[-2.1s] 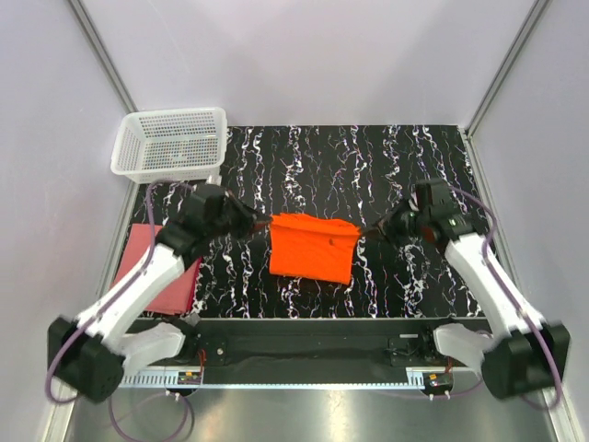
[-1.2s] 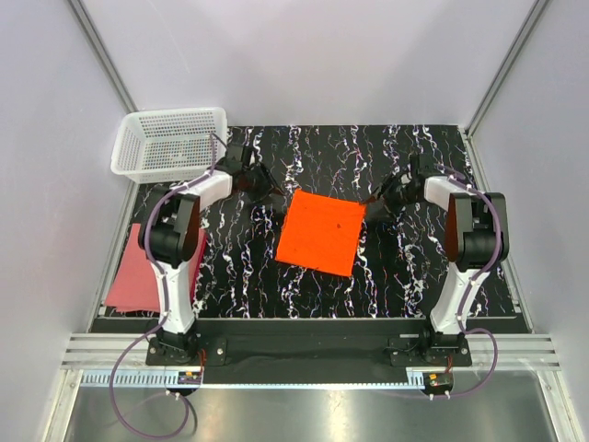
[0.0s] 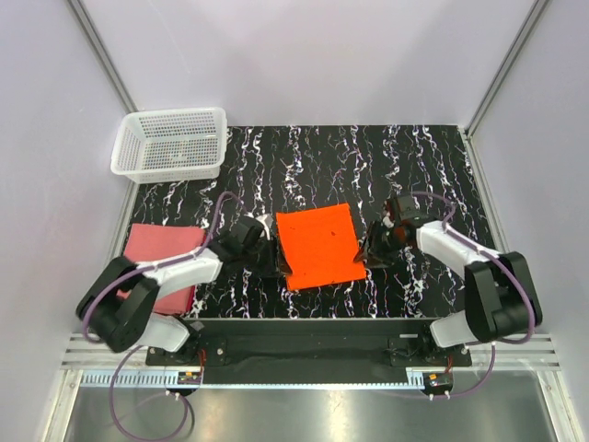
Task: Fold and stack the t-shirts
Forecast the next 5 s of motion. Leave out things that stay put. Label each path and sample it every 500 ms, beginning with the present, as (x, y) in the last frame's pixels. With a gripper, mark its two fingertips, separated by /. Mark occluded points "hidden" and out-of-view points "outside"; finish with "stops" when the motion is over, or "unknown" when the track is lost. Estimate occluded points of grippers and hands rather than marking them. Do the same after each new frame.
orange t-shirt: (319, 247) (319, 247) (319, 247) (318, 247) (318, 247) (318, 247) (318, 244) (317, 244) (315, 244) (290, 241) (252, 229)
robot's left gripper: (281, 272)/(291, 270) (269, 240)/(283, 234) (270, 250)/(282, 246) (247, 245)/(263, 239) (235, 262)/(250, 251) (235, 274)/(254, 255) (259, 263)/(272, 242) (280, 266)/(290, 244) (292, 254)/(296, 244) (276, 238)/(276, 238) (227, 222)/(227, 222)
robot's right gripper: (354, 260)/(365, 266) (339, 233)/(350, 240) (344, 236)/(358, 241) (320, 255)/(342, 247) (313, 306)/(314, 289) (301, 291)/(301, 288) (302, 282)/(302, 282) (303, 272)/(303, 272) (306, 271)/(306, 271) (315, 276)/(335, 249) (331, 271)/(355, 246)

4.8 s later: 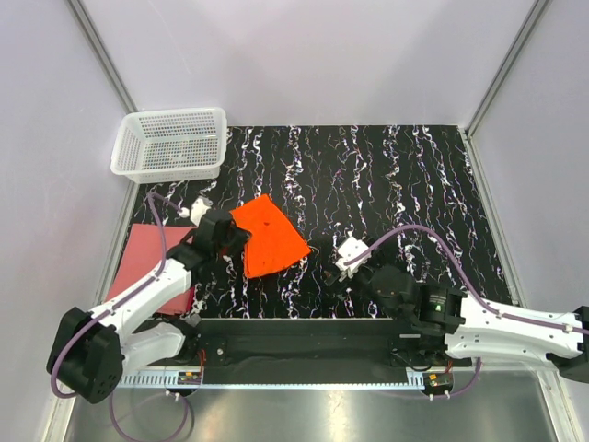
orange t-shirt: (267, 238) (235, 219) (213, 213) (191, 208) (174, 213) (169, 217) (174, 229) (173, 238) (170, 246) (168, 257) (161, 263)
robot's left gripper: (247, 234)/(247, 234) (211, 208)/(211, 208) (182, 197)/(182, 197) (170, 187)/(170, 187) (159, 190)/(159, 190) (150, 195)/(150, 195) (150, 213)/(150, 213) (148, 240)/(148, 239) (147, 262)/(147, 262) (146, 275)/(147, 275) (133, 279)/(146, 245)

